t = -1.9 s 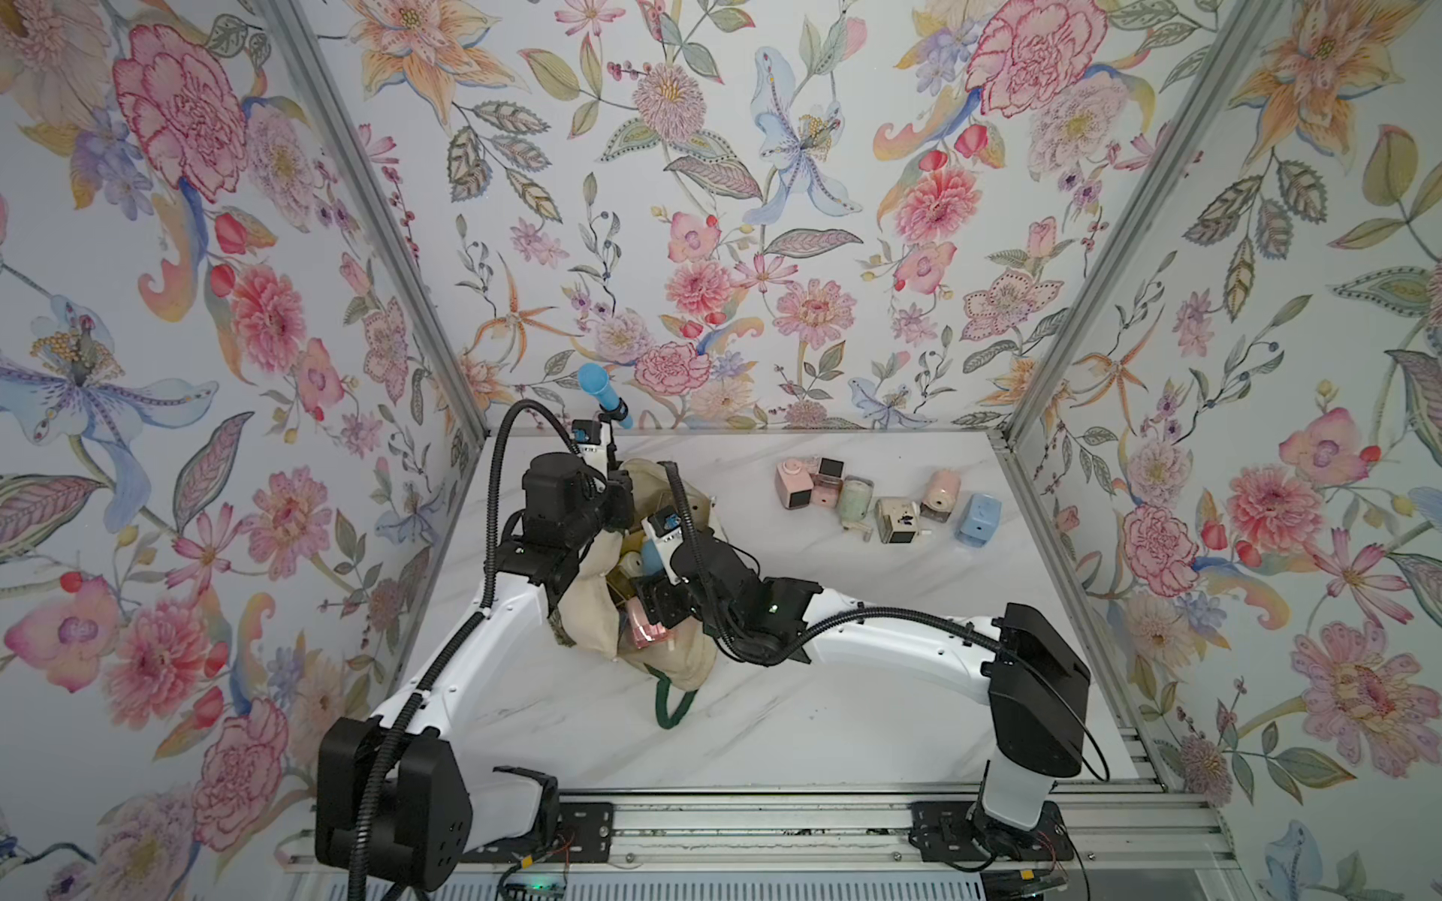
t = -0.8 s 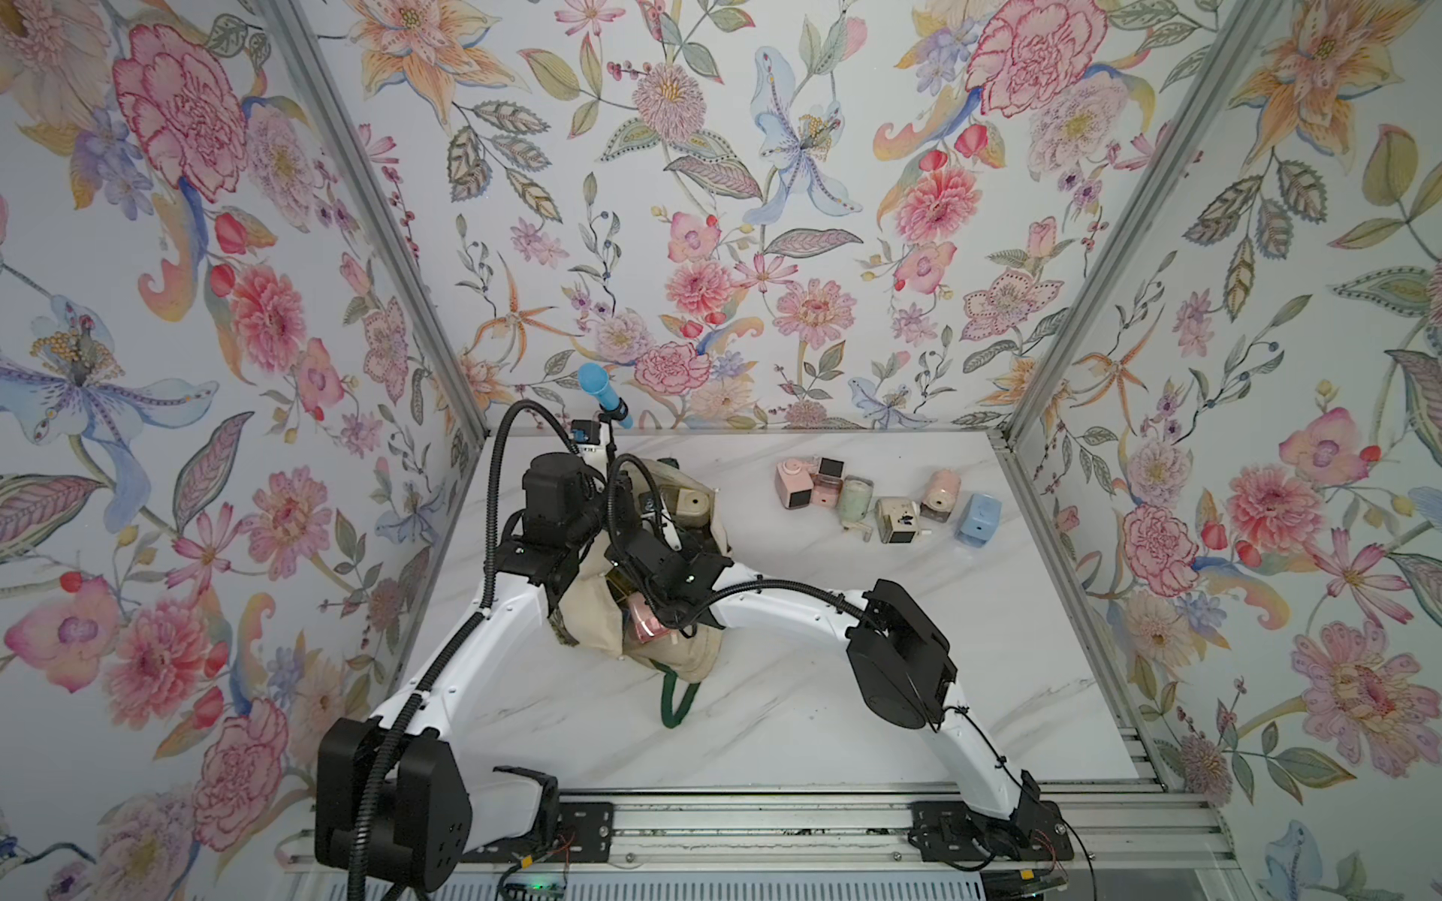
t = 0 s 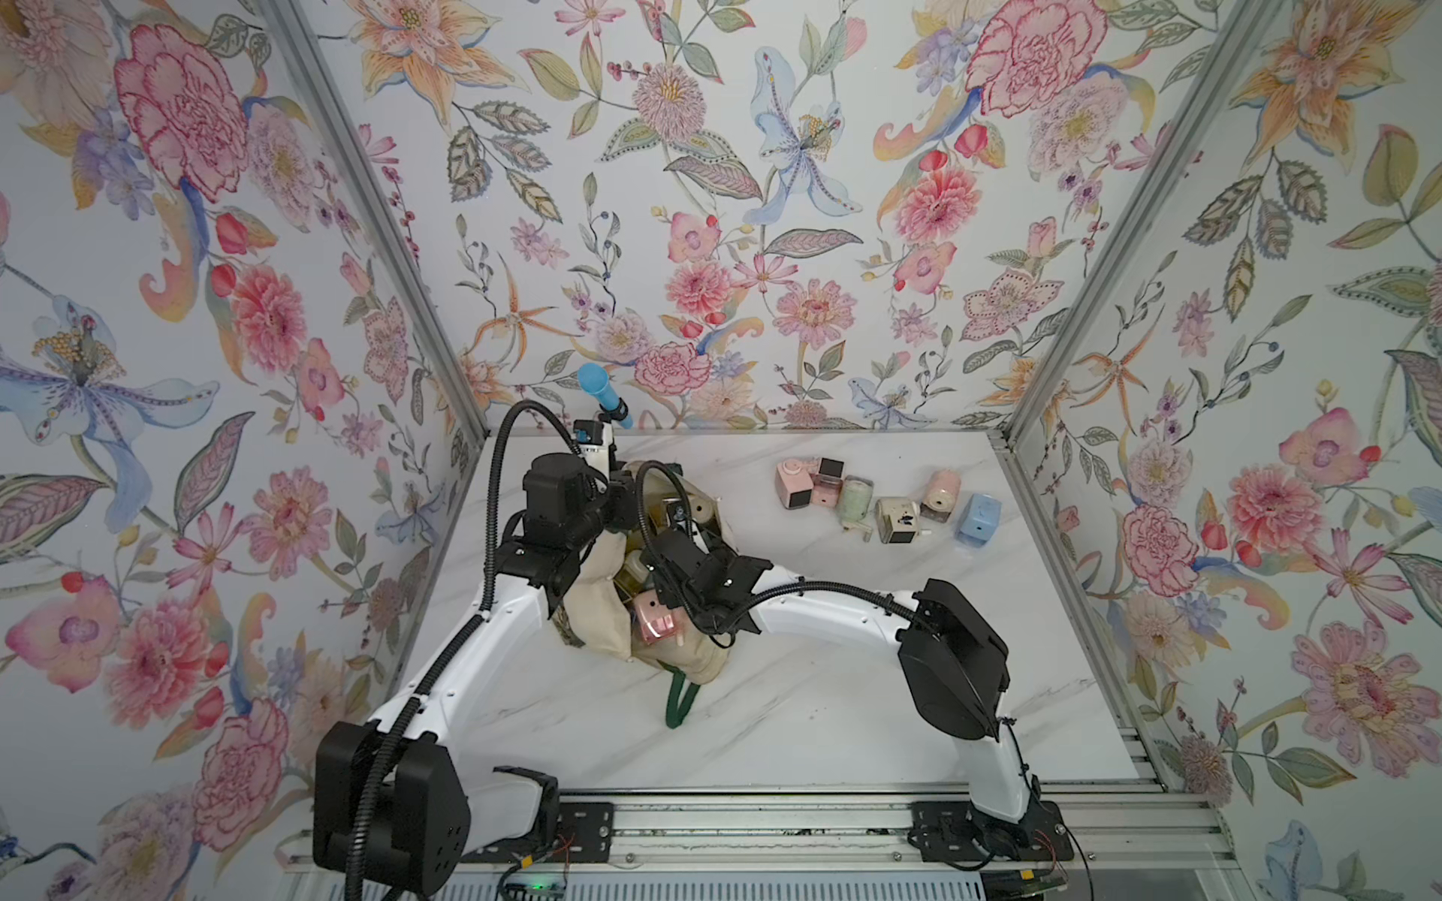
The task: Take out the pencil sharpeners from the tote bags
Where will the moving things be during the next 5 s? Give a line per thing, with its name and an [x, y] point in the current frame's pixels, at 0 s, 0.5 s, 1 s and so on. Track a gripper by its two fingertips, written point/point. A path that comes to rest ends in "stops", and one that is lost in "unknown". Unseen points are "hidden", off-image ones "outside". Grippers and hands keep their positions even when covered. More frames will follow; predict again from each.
blue pencil sharpener: hidden hidden hidden hidden [675, 509] [716, 518] [784, 514] [798, 521] [780, 522] stops
pink pencil sharpener: [653, 615] [662, 606] [667, 599] stops
robot's right gripper: [665, 567]/[707, 555] [660, 551]/[705, 531] [663, 546]/[697, 526] [679, 543]/[709, 527] [680, 546]/[708, 533] [699, 554]/[727, 540] [789, 522]/[818, 517] [784, 542]/[812, 542] [766, 531]/[793, 531] [756, 524]/[793, 524] [755, 523]/[798, 518]

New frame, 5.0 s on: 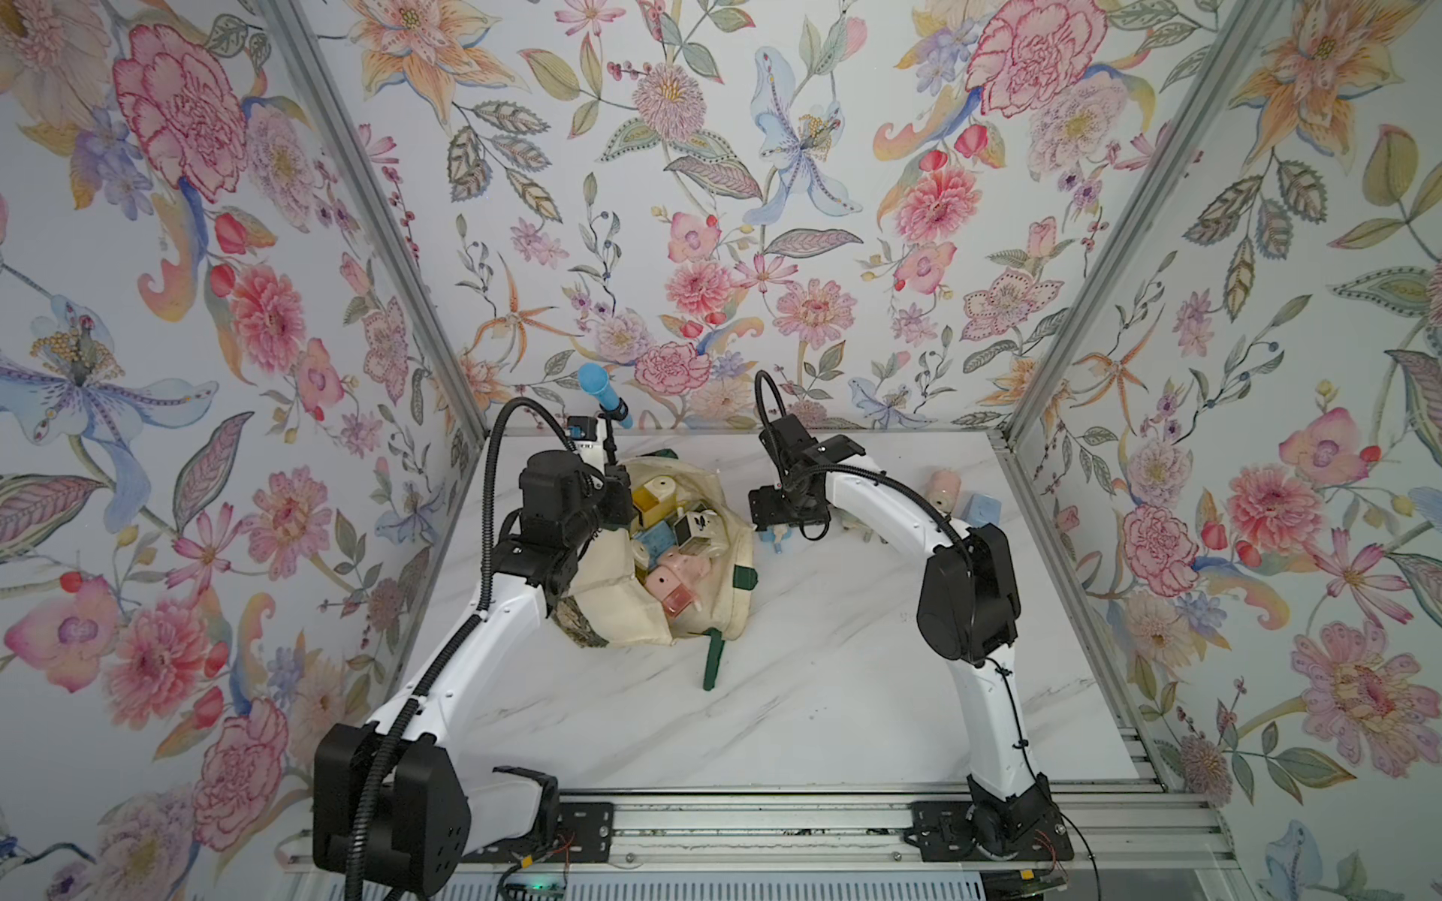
cream and black pencil sharpener: [696, 525] [695, 522] [694, 520] [694, 520] [694, 520] hidden hidden [683, 529] [743, 525] [807, 524] [834, 532]
robot's right gripper: [755, 523]/[798, 518] [765, 525]/[823, 506] [749, 552]/[792, 524] [668, 576]/[704, 547] [670, 564]/[707, 539] [683, 545]/[718, 526] [694, 538]/[717, 526] [686, 552]/[709, 537] [717, 561]/[740, 545] [800, 537]/[824, 530] [821, 541]/[846, 539]

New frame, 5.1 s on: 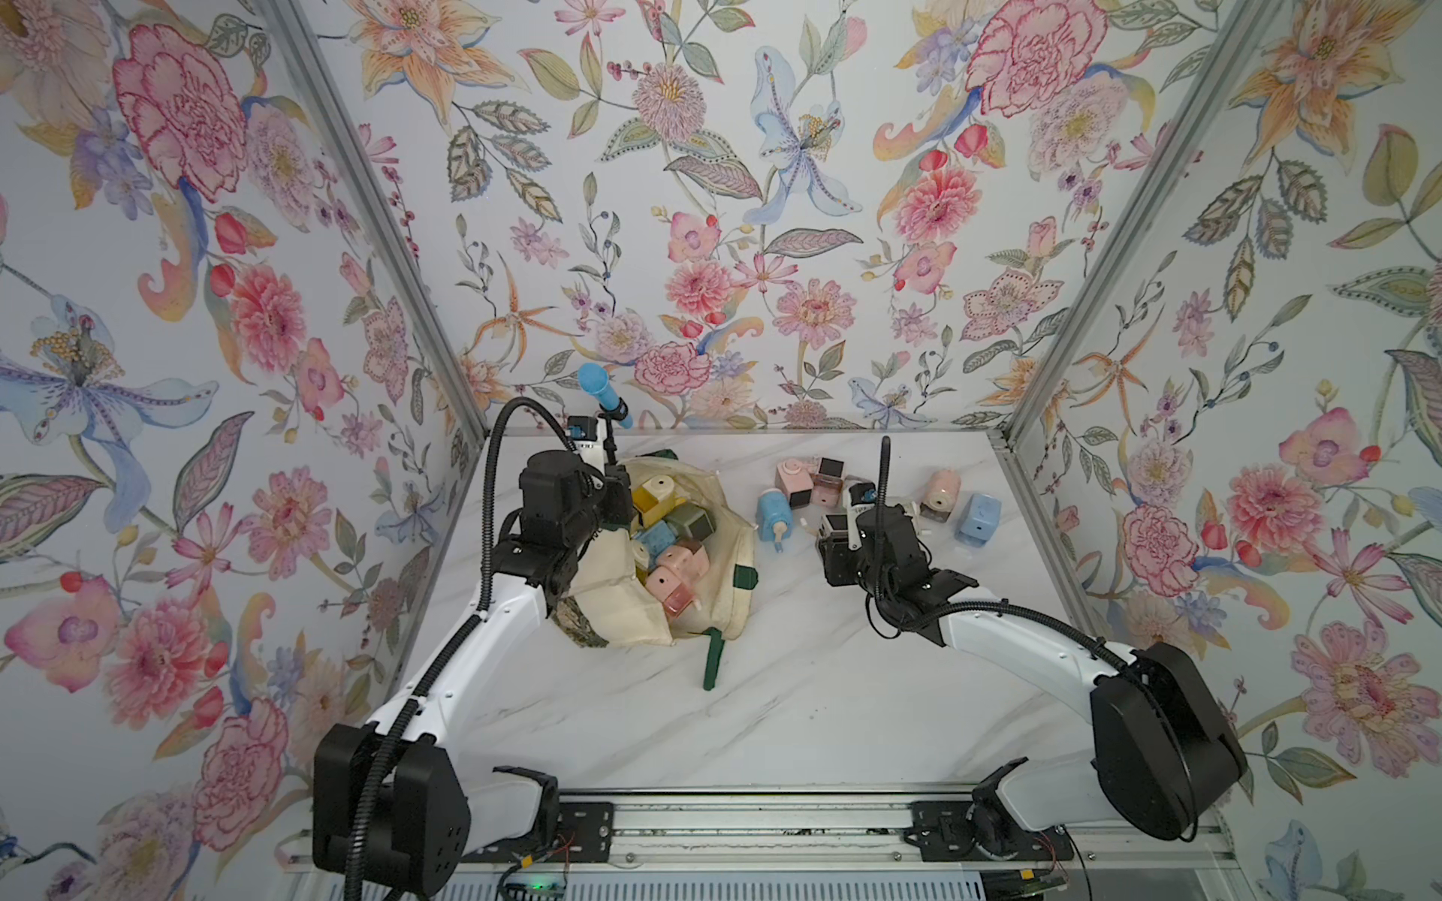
beige tote bag with green handles: [653, 556] [653, 556] [653, 556] [653, 556] [653, 556] [654, 556] [654, 558] [648, 567] [644, 577] stops
cream and black pencil sharpener: [836, 534] [822, 538] [806, 518] [795, 519] [793, 520] [793, 520] hidden [793, 520] stops
pink pencil sharpener: [669, 588] [669, 588] [669, 588] [669, 588] [669, 588] [670, 588] [670, 591] [663, 603] [653, 613] stops
pale pink pencil sharpener: [685, 565] [685, 565] [685, 565] [685, 565] [685, 565] [685, 565] [686, 568] [682, 579] [677, 593] [674, 601] hidden
yellow pencil sharpener: [656, 496] [656, 496] [656, 496] [656, 496] [656, 496] [656, 496] [659, 497] [664, 504] [670, 514] stops
dark green pencil sharpener: [689, 523] [689, 523] [689, 523] [689, 523] [689, 523] [690, 523] [692, 524] [694, 535] [694, 551] [694, 561] hidden
robot's right gripper: [821, 543]/[846, 542] [808, 552]/[832, 551] [795, 523]/[818, 523] [782, 519]/[816, 518] [783, 501]/[823, 499] [730, 549]/[769, 533] [732, 564]/[747, 558] [692, 599]/[693, 599] [684, 620]/[702, 595] [678, 612]/[702, 577] [631, 648]/[656, 614]

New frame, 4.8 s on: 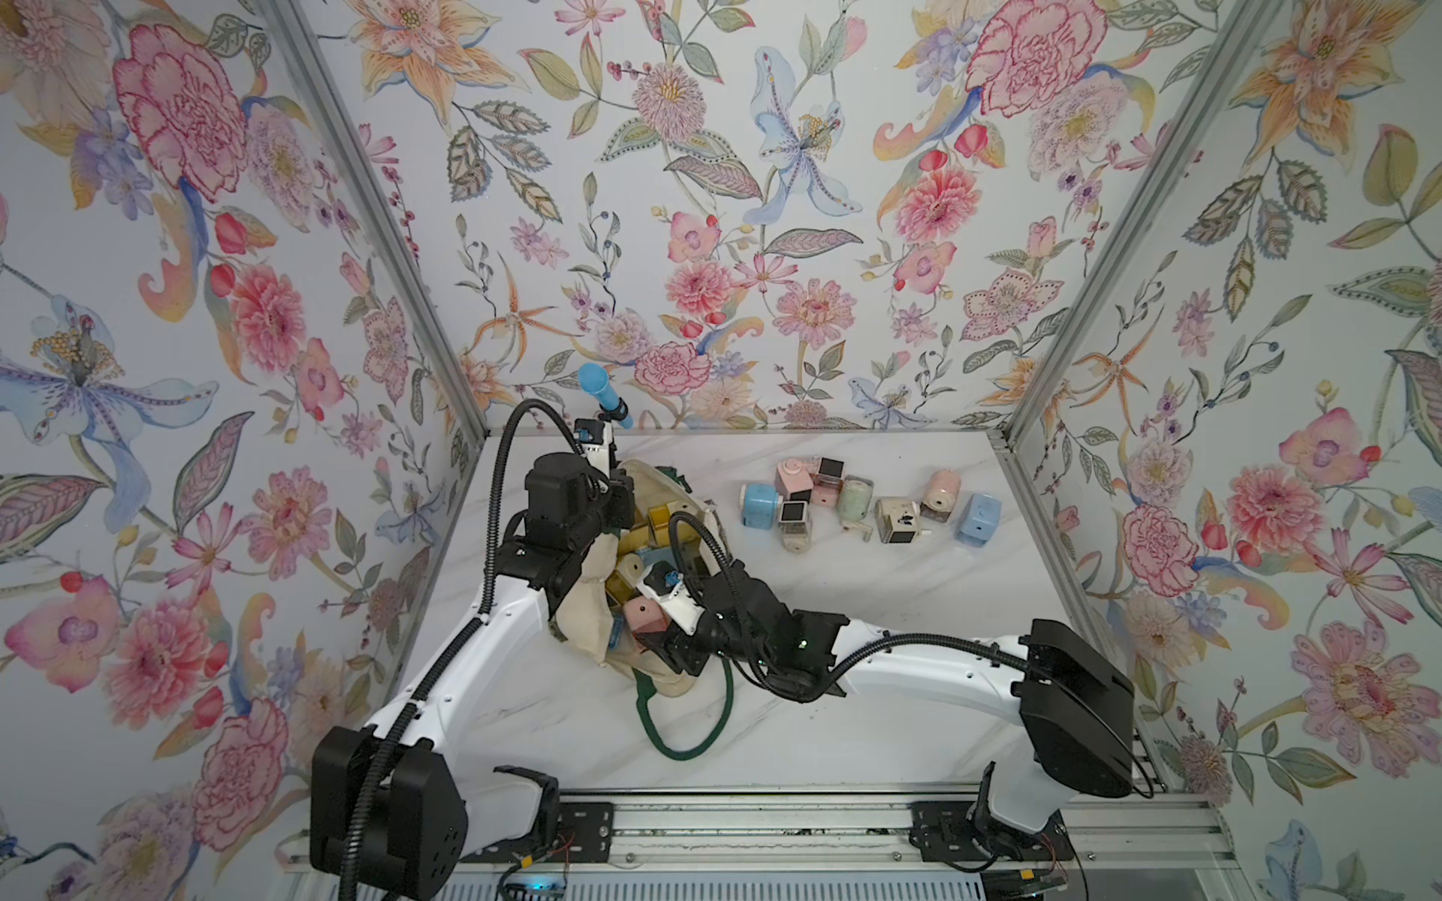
beige tote bag with green handles: [642, 583] [642, 583] [643, 582] [644, 579] [644, 576] [646, 573] [652, 572] [658, 574] [660, 578] [666, 575] [670, 571]
pink pencil sharpener: [647, 617] [645, 615] [642, 610] [641, 603] [642, 597] [647, 596] [660, 599] [683, 591] [718, 572] [790, 542] [824, 525]
robot's right gripper: [637, 637]/[660, 602] [630, 651]/[658, 620] [626, 633]/[657, 608] [626, 626]/[659, 605] [628, 630]/[659, 614] [639, 627]/[662, 611] [661, 629]/[683, 609] [672, 632]/[693, 608] [698, 604]/[720, 578] [773, 562]/[800, 548] [814, 543]/[841, 539]

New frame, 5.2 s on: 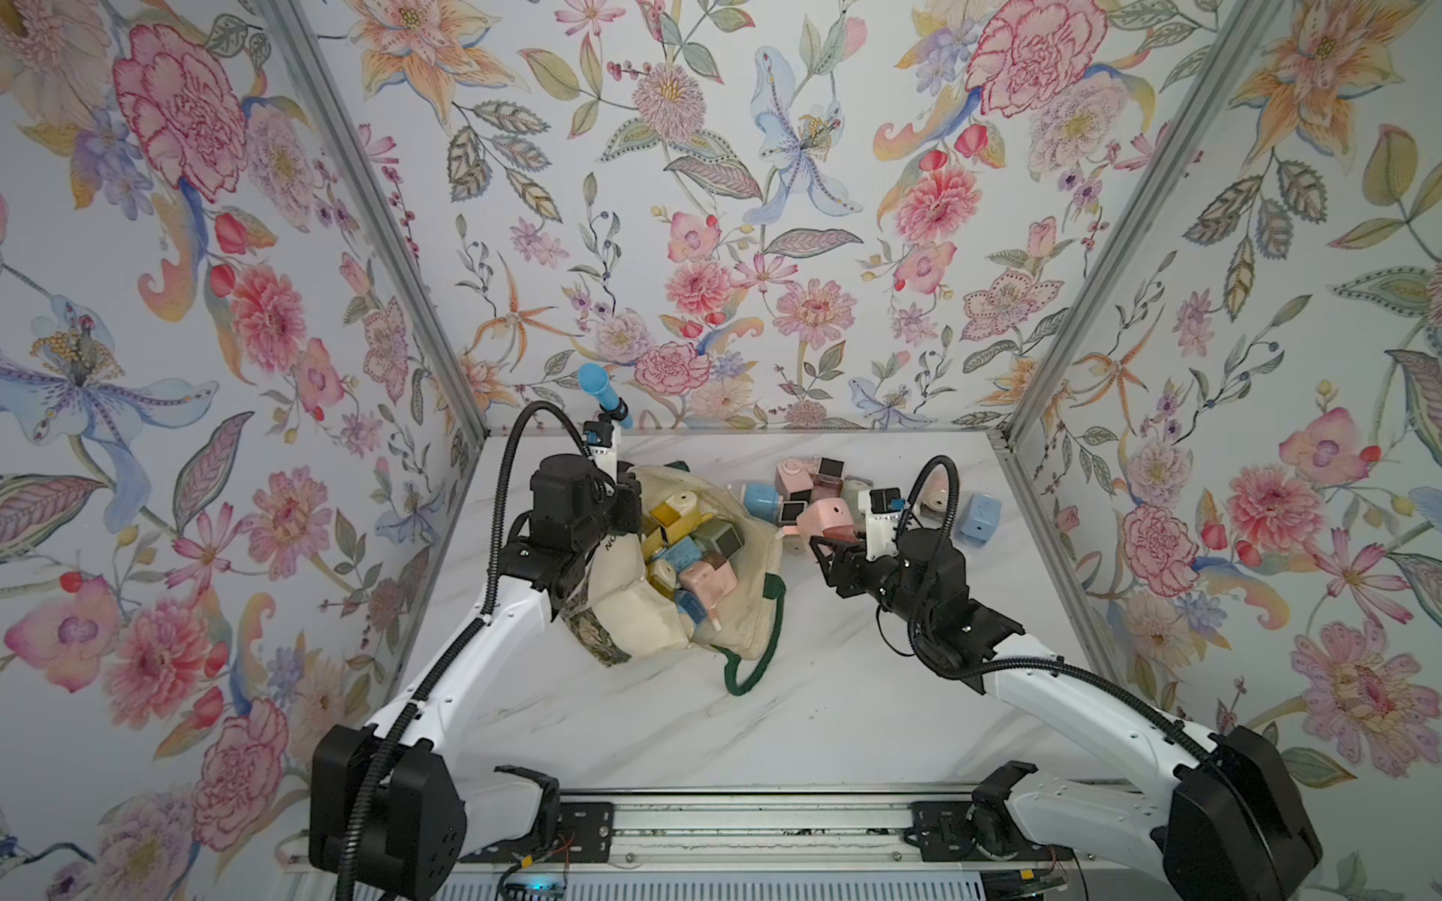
pale pink pencil sharpener: [707, 586] [707, 586] [707, 586] [707, 586] [707, 586] [707, 586] [707, 586] [707, 586] [704, 592] [696, 607] [692, 613]
dark green pencil sharpener: [717, 538] [717, 538] [717, 538] [717, 538] [717, 538] [717, 538] [717, 538] [717, 538] [714, 546] [710, 561] [707, 570]
robot's right gripper: [813, 539]/[839, 535] [827, 536]/[852, 532] [851, 548]/[879, 553] [836, 540]/[863, 545] [824, 535]/[851, 538] [805, 541]/[845, 543] [788, 527]/[830, 521] [761, 555]/[786, 544] [739, 565]/[740, 564] [696, 612]/[710, 593] [697, 599]/[722, 561]

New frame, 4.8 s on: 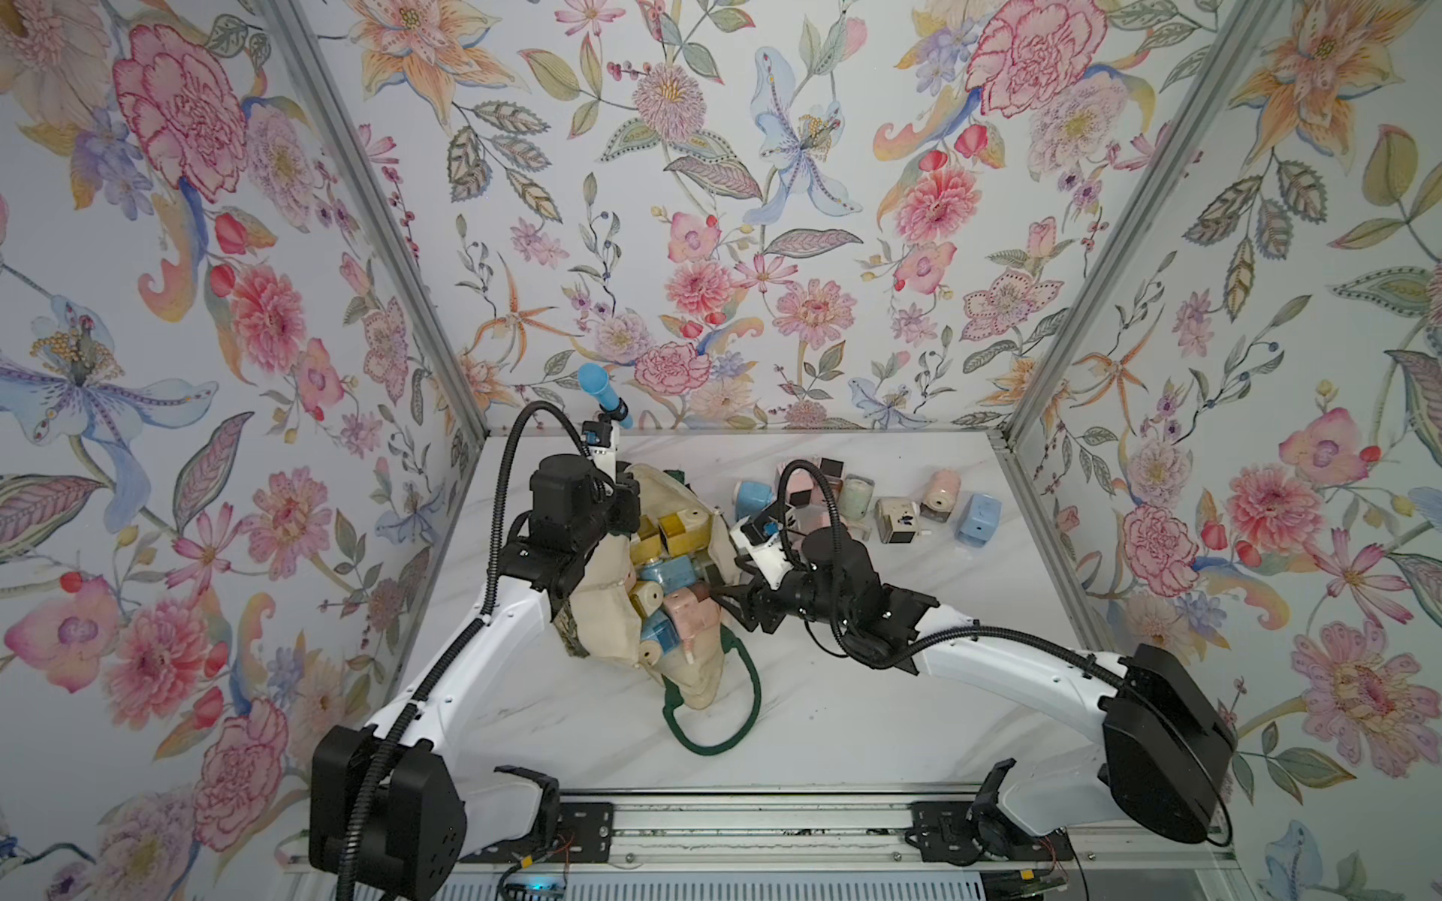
pale pink pencil sharpener: [692, 615] [692, 610] [692, 606] [694, 600] [697, 596] [696, 599] [690, 606] [684, 612] [676, 600] [670, 599] [706, 578]
robot's right gripper: [710, 595]/[734, 566] [663, 616]/[689, 578] [667, 620]/[700, 589] [672, 607]/[720, 575] [672, 593]/[719, 568] [672, 594]/[709, 574] [670, 615]/[705, 588] [669, 623]/[702, 591] [670, 623]/[701, 589] [644, 604]/[677, 576] [677, 597]/[708, 560]

